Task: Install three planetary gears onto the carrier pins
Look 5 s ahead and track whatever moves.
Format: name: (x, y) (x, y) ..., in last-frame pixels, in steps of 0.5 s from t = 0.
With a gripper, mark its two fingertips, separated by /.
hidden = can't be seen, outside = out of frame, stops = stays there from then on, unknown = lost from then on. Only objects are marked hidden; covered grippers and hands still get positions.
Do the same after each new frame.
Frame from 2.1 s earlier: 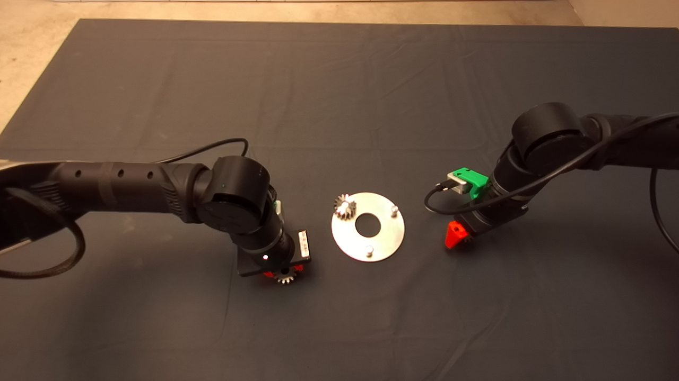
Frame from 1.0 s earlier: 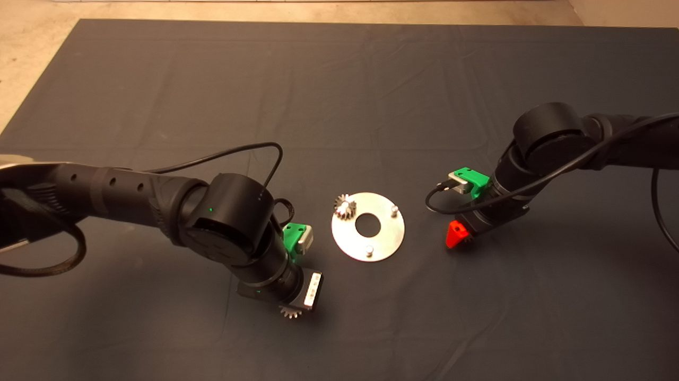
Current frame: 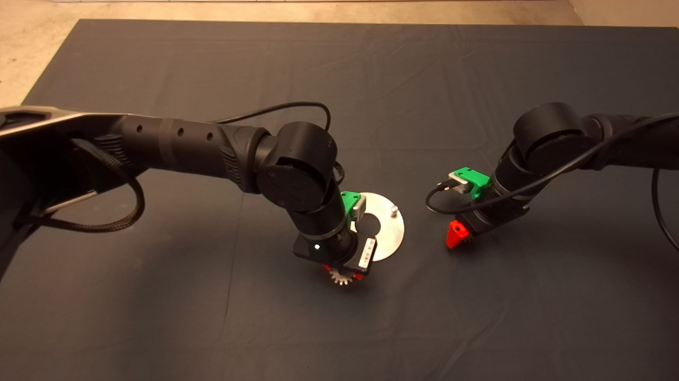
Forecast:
small metal gear: (342, 272) (347, 261) (352, 250) (350, 240) (361, 244) (366, 246) (365, 244) (366, 239) (364, 243) stops
robot's left gripper: (335, 271)/(353, 276) (350, 266)/(368, 267) (351, 253)/(368, 253) (344, 240)/(361, 239) (354, 245)/(373, 244) (360, 247)/(378, 246) (359, 245)/(377, 244) (359, 239)/(377, 239) (358, 245)/(375, 244) stops

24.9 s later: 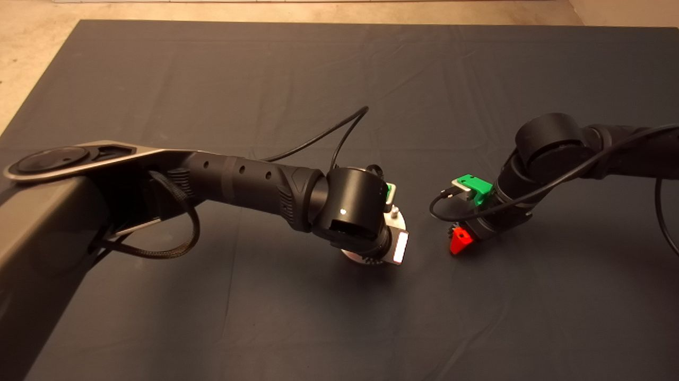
small metal gear: (371, 254) (367, 254) (356, 252) stops
robot's left gripper: (368, 247)/(383, 251) (364, 246)/(381, 250) (347, 247)/(367, 252) (344, 247)/(371, 253) (337, 221)/(372, 229) (274, 240)/(318, 245) (203, 292)/(257, 294) (185, 319)/(242, 323) (168, 328)/(227, 329) (159, 334)/(219, 334) (159, 334)/(219, 334)
robot's right gripper: (457, 249)/(495, 232) (457, 249)/(495, 232) (456, 249)/(494, 232) (456, 249)/(494, 232) (456, 249)/(494, 232) (455, 248)/(493, 231) (456, 245)/(493, 230) (456, 242)/(488, 228) (455, 240)/(483, 228) (450, 235)/(472, 224) (449, 235)/(470, 224)

